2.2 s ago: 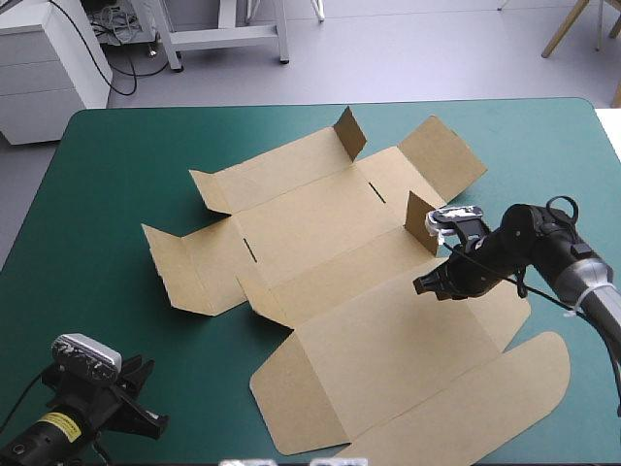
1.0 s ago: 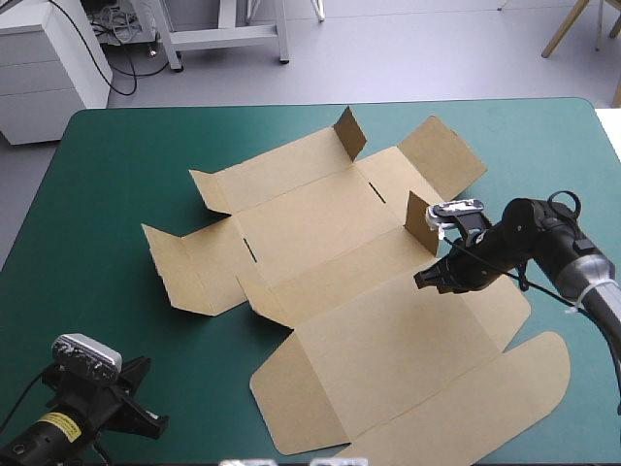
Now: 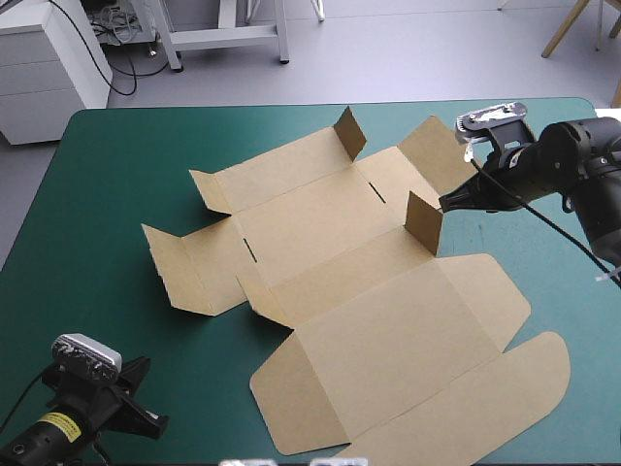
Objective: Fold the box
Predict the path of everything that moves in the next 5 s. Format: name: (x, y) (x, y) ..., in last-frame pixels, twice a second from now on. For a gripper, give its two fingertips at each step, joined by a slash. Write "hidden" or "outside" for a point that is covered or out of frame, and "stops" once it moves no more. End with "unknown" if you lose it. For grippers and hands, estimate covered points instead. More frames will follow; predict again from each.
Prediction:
brown cardboard box: (364, 286) (364, 286) (364, 286) (364, 286) (364, 286) (364, 286) (364, 286) (364, 285) (364, 285) (354, 283) (335, 285)
left gripper: (144, 357)/(150, 360) (144, 357)/(150, 360) (144, 357)/(150, 360) (144, 357)/(150, 360) (144, 357)/(150, 360) (144, 357)/(150, 360) (143, 357)/(150, 360) (141, 356)/(148, 359) (139, 354)/(145, 357) (135, 348)/(142, 350) (131, 339)/(138, 342)
right gripper: (475, 211)/(470, 202) (475, 208)/(466, 186) (472, 205)/(459, 174) (454, 198)/(440, 169) (426, 198)/(424, 176) (412, 218)/(429, 204) (412, 225)/(427, 215) (413, 227)/(422, 222) (413, 228)/(419, 224) (404, 217)/(409, 213) (381, 202)/(384, 198)

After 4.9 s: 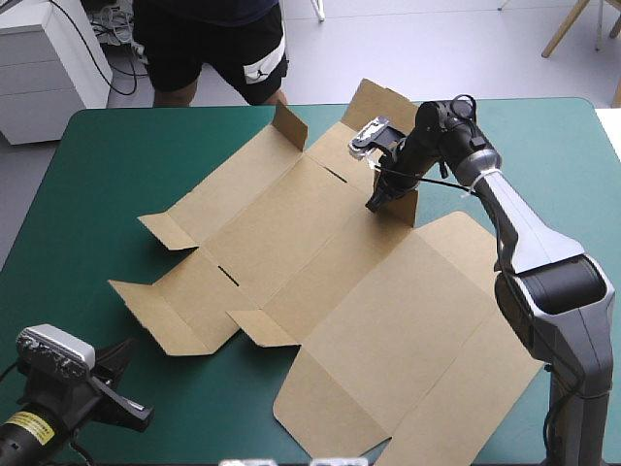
brown cardboard box: (340, 281) (314, 308) (310, 323) (313, 324) stops
right gripper: (391, 201)/(395, 197) (337, 210)/(338, 205) (314, 229)/(315, 224) (318, 230)/(319, 225) (319, 230)/(320, 225) (330, 221)/(335, 199) (407, 175)/(405, 150) (546, 171)/(536, 147) (603, 260)/(595, 236) (592, 347)/(583, 326) (553, 374)/(544, 354)

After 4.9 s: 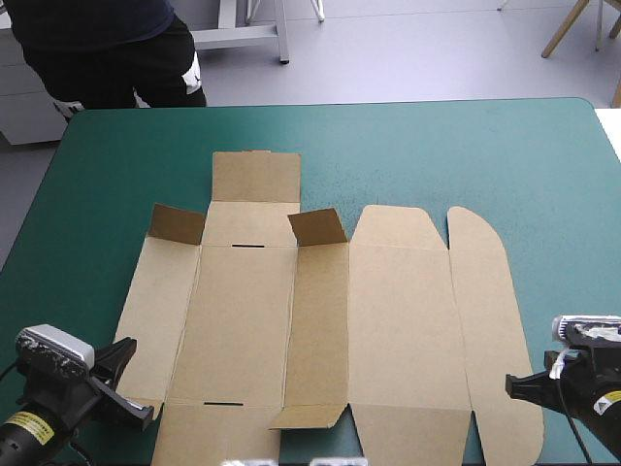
left gripper: (129, 338)/(137, 341) (136, 329)/(143, 332) (163, 294)/(170, 296) (121, 267)/(126, 271) (51, 303)/(55, 308) (45, 306)/(49, 311) (73, 307)/(65, 316) (108, 338)/(97, 349) (132, 343)/(121, 355) (157, 345)/(144, 357) (167, 345)/(155, 357)
right gripper: (556, 374)/(546, 353) (544, 373)/(537, 354) (543, 373)/(537, 354) stops

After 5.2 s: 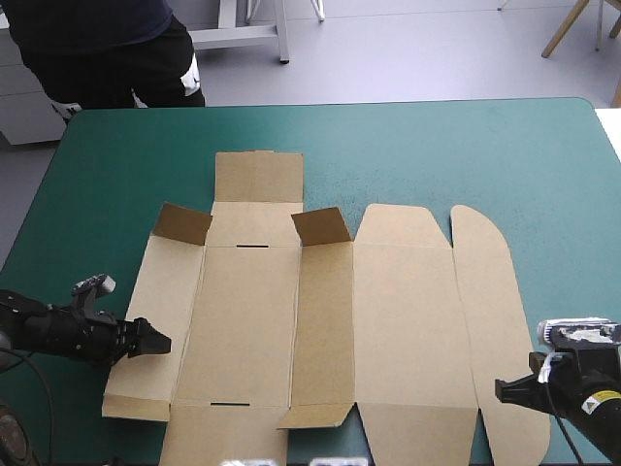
brown cardboard box: (324, 324) (325, 324) (325, 323) (316, 312) (317, 306) (334, 308) (353, 310) (376, 316) (388, 317) stops
left gripper: (171, 345)/(158, 356) (167, 346)/(159, 353) (164, 346)/(160, 350) (165, 310)/(161, 314) (185, 272)/(181, 274) (233, 230)/(231, 228) (284, 196)/(283, 190) (320, 198)/(320, 192) (334, 198)/(334, 192) (328, 195)/(328, 189) (327, 197)/(327, 191)
right gripper: (538, 374)/(531, 354) (538, 374)/(531, 354) (538, 374)/(531, 354) (538, 374)/(531, 354) (538, 374)/(531, 354) (538, 374)/(531, 354) (538, 374)/(531, 354) (535, 374)/(528, 354) (533, 374)/(526, 353) (533, 374)/(526, 353) (525, 362)/(530, 353)

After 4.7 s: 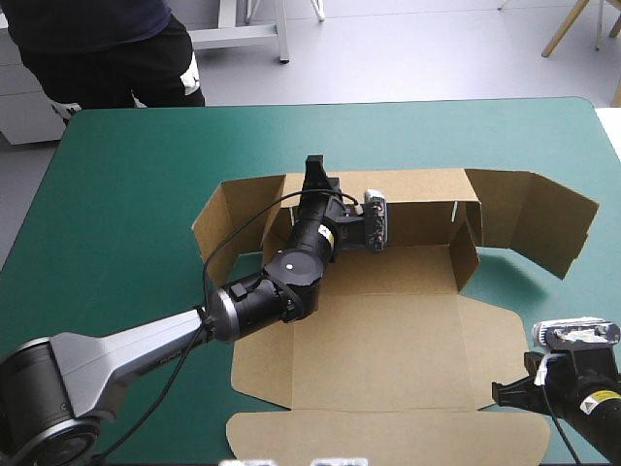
brown cardboard box: (387, 312) (387, 314) (387, 314) (387, 314) (387, 314) (386, 314) (380, 315) (374, 316) stops
right gripper: (533, 374)/(526, 353) (519, 355)/(532, 353) (500, 356)/(548, 353) (500, 289)/(531, 275) (500, 222)/(514, 197) (500, 175)/(501, 142) (494, 194)/(497, 163) (489, 212)/(494, 183) (479, 235)/(482, 209) (468, 259)/(469, 235) (464, 260)/(461, 236)

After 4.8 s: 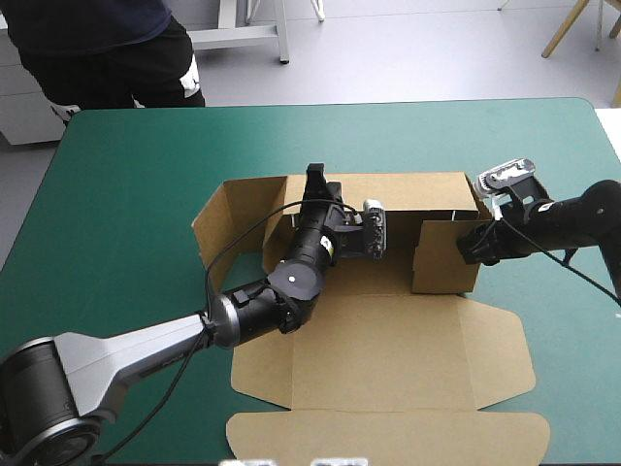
brown cardboard box: (372, 317) (371, 317) (371, 316) (372, 313) (367, 312) (365, 313) (372, 313) (376, 308) (375, 305) (375, 296) (376, 288)
left gripper: (325, 198)/(325, 192) (327, 198)/(327, 192) (329, 198)/(329, 192) (325, 197)/(325, 191) (323, 197)/(323, 189) (335, 201)/(340, 178) (359, 222)/(366, 184) (367, 232)/(375, 194) (312, 208)/(320, 172) (236, 212)/(240, 184) (159, 216)/(160, 196)
right gripper: (466, 259)/(464, 236) (462, 260)/(459, 237) (459, 261)/(455, 237) (458, 255)/(459, 229) (449, 248)/(453, 226) (449, 238)/(453, 226) (454, 228)/(459, 223) (459, 216)/(464, 212) (455, 208)/(460, 204) (450, 197)/(455, 193) (445, 186)/(451, 183)

